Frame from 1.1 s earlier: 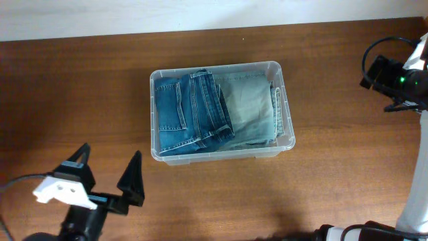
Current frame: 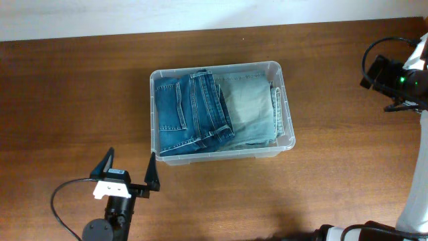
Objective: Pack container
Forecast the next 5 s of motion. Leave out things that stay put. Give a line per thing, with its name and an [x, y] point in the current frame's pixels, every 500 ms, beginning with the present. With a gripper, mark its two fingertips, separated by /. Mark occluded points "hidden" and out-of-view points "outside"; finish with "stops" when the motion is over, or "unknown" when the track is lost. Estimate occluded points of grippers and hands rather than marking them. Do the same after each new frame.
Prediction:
robot's right gripper: [367, 75]/[404, 93] [367, 75]/[404, 93] [367, 75]/[404, 93] [367, 75]/[404, 93] [367, 75]/[404, 93] [352, 45]/[399, 57] [329, 116]/[369, 120] [315, 131]/[350, 135] [309, 139]/[342, 144] stops

